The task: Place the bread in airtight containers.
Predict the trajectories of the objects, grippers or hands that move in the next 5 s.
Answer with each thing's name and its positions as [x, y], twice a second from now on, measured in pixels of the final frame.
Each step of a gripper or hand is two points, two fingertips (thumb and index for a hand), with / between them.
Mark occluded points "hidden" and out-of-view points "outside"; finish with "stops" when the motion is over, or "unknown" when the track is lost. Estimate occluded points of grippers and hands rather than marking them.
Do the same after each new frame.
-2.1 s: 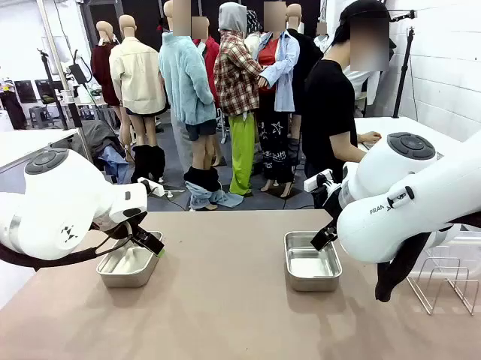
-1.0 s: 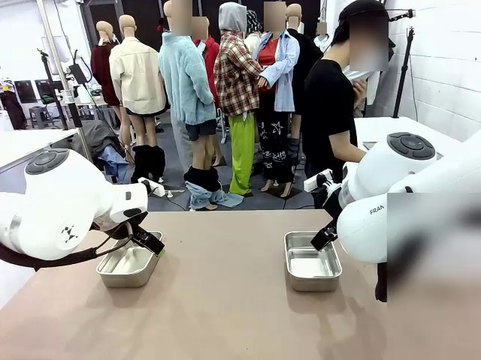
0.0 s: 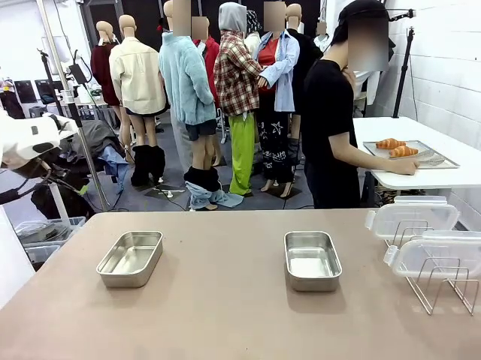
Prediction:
perforated metal tray: [410, 155] [410, 155] [408, 153] [404, 151] [386, 151] [358, 157] [316, 166] [278, 176] [256, 187] [250, 192] [248, 196]
metal tongs: [420, 158] [420, 158] [417, 157] [413, 155] [381, 154] [335, 158] [284, 166] [241, 173] [219, 177] [208, 184] [206, 191]
croissant: [404, 151] [404, 151] [402, 150] [398, 148] [377, 147] [346, 151] [304, 161] [272, 170] [253, 179] [243, 184] [240, 188]
croissant: [390, 144] [390, 144] [389, 142] [387, 139] [380, 140] [368, 148] [334, 157] [311, 170] [296, 181] [288, 184] [285, 187]
hand on the left: [418, 163]/[416, 168] [418, 163]/[416, 168] [415, 162]/[412, 167] [410, 161]/[406, 166] [367, 159]/[362, 164] [316, 162]/[310, 166] [264, 167]/[258, 169] [228, 169]/[222, 171] [207, 173]/[201, 176] [191, 184]/[185, 185] [187, 191]/[181, 191]
hand on the right: [345, 73]/[348, 68] [369, 92]/[374, 90] [378, 113]/[384, 112] [378, 135]/[384, 134] [381, 134]/[387, 134] [380, 142]/[386, 142] [347, 157]/[354, 155] [329, 172]/[335, 172] [317, 185]/[324, 185] [309, 186]/[316, 185] [307, 188]/[313, 187]

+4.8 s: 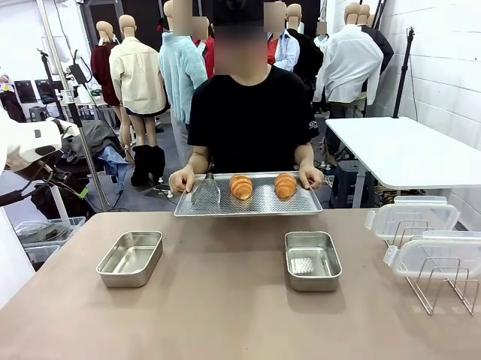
perforated metal tray: [248, 195] [247, 197] [250, 196] [258, 191] [266, 187] [270, 184] stops
metal tongs: [207, 191] [205, 193] [208, 192] [218, 185] [226, 181] [229, 178] stops
croissant: [240, 187] [240, 190] [241, 189] [251, 184] [259, 180] [261, 177] stops
croissant: [285, 186] [285, 188] [286, 187] [295, 183] [302, 180] [304, 177] stops
hand on the left: [188, 190]/[182, 191] [186, 192]/[180, 193] [189, 192]/[183, 193] [200, 186]/[194, 187] [209, 181]/[203, 182] [212, 178]/[206, 180] stops
hand on the right: [307, 187]/[313, 186] [307, 189]/[313, 188] [308, 188]/[315, 187] [316, 184]/[323, 185] [325, 180]/[331, 181] stops
robot's left gripper: [83, 194]/[56, 183] [83, 194]/[56, 183] [83, 194]/[56, 183] [83, 194]/[56, 183] [83, 194]/[56, 183] [87, 190]/[60, 178] [120, 152]/[91, 142] [117, 158]/[87, 150] [121, 192]/[90, 188] [119, 210]/[88, 208] [124, 223]/[94, 221]
robot's right gripper: outside outside outside outside outside outside [478, 134]/[431, 135] [476, 136]/[429, 136] [374, 187]/[336, 183] [370, 216]/[333, 213] [366, 237]/[330, 233]

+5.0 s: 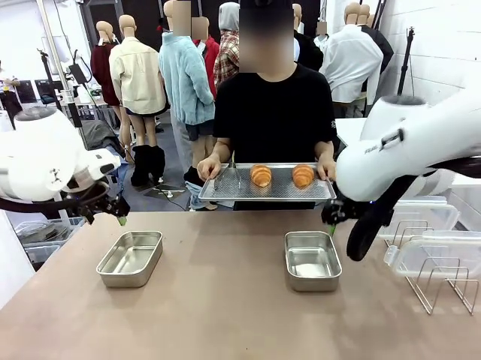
stainless steel container: [130, 259] [130, 259] [130, 259] [129, 259] [127, 258] [126, 259] [127, 258] [127, 230] [124, 204] [125, 209] [125, 209]
stainless steel container: [313, 261] [313, 261] [313, 261] [313, 261] [313, 263] [313, 263] [313, 263] [322, 235] [336, 209] [331, 214] [331, 214]
perforated metal tray: [268, 182] [266, 182] [267, 182] [267, 183] [268, 183] [267, 182] [266, 181] [264, 180] [262, 183] [262, 188] [263, 193]
metal tongs: [229, 177] [228, 175] [228, 176] [229, 177] [229, 177] [229, 176] [227, 175] [226, 174] [223, 177] [226, 178] [241, 173]
croissant: [261, 175] [259, 175] [260, 175] [261, 176] [261, 176] [260, 175] [259, 174] [257, 174] [255, 176] [255, 180] [257, 185]
hand on the left: [212, 177]/[206, 178] [211, 176]/[205, 178] [211, 177]/[205, 178] [212, 178]/[206, 179] [212, 178]/[206, 179] [211, 176]/[205, 177] [210, 175]/[204, 177] [210, 173]/[202, 176] [221, 165]/[206, 171] [235, 174]/[218, 177] [239, 159]/[228, 170]
robot's left gripper: [124, 223]/[94, 221] [127, 240]/[99, 237] [124, 245]/[99, 244] [119, 252]/[108, 252] [116, 253]/[115, 253] [116, 253]/[114, 253] [116, 254]/[114, 254] [116, 225]/[115, 224] [111, 202]/[110, 202] [113, 207]/[111, 207] [113, 207]/[111, 207]
robot's right gripper: [366, 237]/[330, 233] [351, 262]/[317, 259] [347, 260]/[316, 260] [338, 261]/[325, 261] [333, 261]/[331, 261] [333, 261]/[332, 261] [333, 261]/[332, 261] [339, 234]/[338, 234] [358, 210]/[357, 210] [353, 215]/[351, 215] [353, 215]/[351, 215]

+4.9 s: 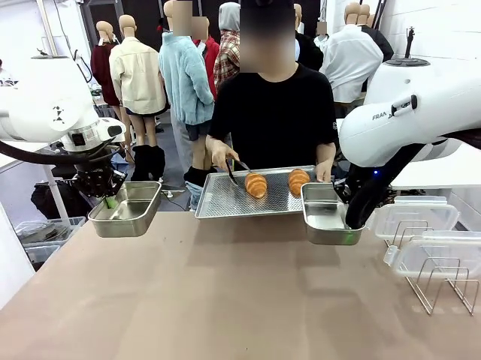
stainless steel container: [331, 214] [331, 214] [331, 214] [331, 214] [331, 214] [331, 214] [331, 214] [331, 214] [331, 218] [327, 228] [316, 252]
perforated metal tray: [263, 193] [263, 193] [264, 193] [266, 192] [268, 194] [267, 193] [256, 191] [249, 191] [252, 189] [261, 187] [263, 186]
metal tongs: [239, 173] [248, 172] [257, 166] [289, 171] [301, 175] [262, 160] [233, 179] [230, 181] [236, 179] [247, 176] [251, 176]
croissant: [256, 185] [261, 184] [269, 175] [309, 184] [324, 203] [327, 215] [327, 215] [327, 215] [326, 219] [323, 230] [313, 253]
croissant: [298, 182] [298, 182] [298, 182] [300, 181] [302, 182] [301, 182] [290, 181] [283, 179] [286, 178] [295, 178] [298, 178]
hand on the left: [238, 159]/[226, 169] [244, 159]/[235, 171] [250, 155]/[245, 169] [281, 155]/[273, 172] [293, 158]/[283, 178] [256, 152]/[251, 170] [232, 172]/[221, 183] [226, 173]/[216, 185] [231, 170]/[221, 182] [241, 166]/[231, 178] [244, 166]/[235, 178]
hand on the right: [319, 179]/[326, 182] [319, 179]/[326, 182] [319, 179]/[325, 182] [320, 178]/[327, 180] [322, 178]/[328, 180] [322, 179]/[328, 181] [310, 179]/[317, 181] [303, 177]/[310, 180] [307, 177]/[314, 180] [316, 177]/[323, 181] [319, 178]/[325, 181]
robot's right gripper: [353, 215]/[351, 215] [353, 215]/[351, 215] [353, 215]/[351, 215] [353, 215]/[351, 215] [353, 215]/[352, 215] [353, 215]/[352, 215] [353, 215]/[352, 215] [353, 215]/[352, 215] [353, 215]/[352, 215] [350, 228]/[348, 228] [335, 253]/[334, 253]

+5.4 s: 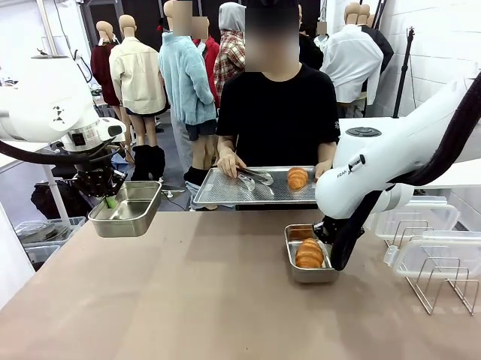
metal tongs: [251, 176] [251, 177] [251, 177] [250, 176] [258, 174] [268, 171] [279, 169] [258, 166] [201, 155] [168, 152] [197, 163]
croissant: [297, 178] [296, 178] [296, 178] [295, 178] [296, 178] [298, 179] [300, 180] [275, 174] [208, 163] [153, 164] [143, 182]
hand on the left: [245, 166]/[235, 178] [245, 167]/[236, 178] [246, 168]/[236, 179] [247, 169]/[236, 180] [254, 166]/[245, 178] [263, 162]/[257, 175] [272, 158]/[268, 173] [253, 156]/[248, 168] [205, 147]/[194, 152] [181, 147]/[163, 143] [202, 158]/[189, 159]
robot's right gripper: [332, 253]/[330, 253] [334, 254]/[330, 253] [344, 248]/[322, 247] [362, 205]/[327, 207] [437, 162]/[396, 167] [479, 160]/[437, 164] stops

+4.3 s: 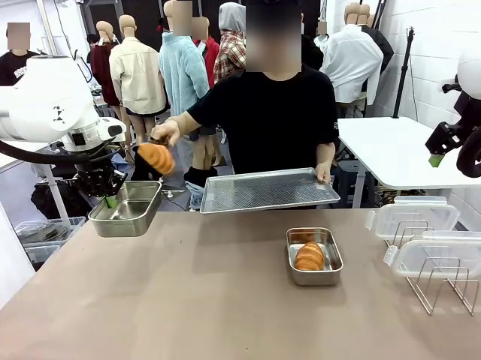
stainless steel container: [125, 209] [125, 209] [125, 209] [125, 209] [126, 211] [126, 213] [126, 214] [131, 240] [132, 259] stops
perforated metal tray: [269, 191] [265, 193] [260, 194] [256, 196] [250, 195] [245, 195] [239, 195] [240, 196] [234, 196] [238, 194] [248, 190]
metal tongs: [156, 148] [185, 159] [214, 170] [243, 181] [241, 181] [240, 181] [238, 181] [238, 184] [232, 186] [232, 187] [240, 184]
croissant: [156, 157] [147, 175] [137, 192] [128, 210] [128, 211] [128, 213] [129, 214] [132, 240] [133, 259] stops
hand on the left: [172, 143]/[153, 137] [194, 153]/[179, 152] [215, 164]/[204, 168] [237, 174]/[229, 183] [234, 174]/[226, 184] [232, 174]/[224, 184] [229, 175]/[221, 185] [227, 177]/[220, 187] [222, 175]/[211, 185] [191, 185]/[184, 189] [192, 186]/[187, 188]
hand on the right: [320, 179]/[327, 182] [316, 181]/[322, 184] [312, 183]/[318, 186] [307, 185]/[313, 187] [303, 185]/[309, 187] [299, 185]/[305, 187] [295, 184]/[301, 187] [294, 186]/[300, 188] [289, 186]/[295, 189] [291, 183]/[298, 187] [297, 179]/[304, 182]
robot's left gripper: [113, 206]/[112, 206] [113, 206]/[112, 206] [113, 206]/[112, 206] [113, 206]/[112, 206] [113, 206]/[112, 206] [113, 206]/[112, 206] [113, 211]/[112, 211] [117, 238]/[116, 238] [119, 255]/[118, 255] [119, 256]/[118, 256] [120, 254]/[113, 254]

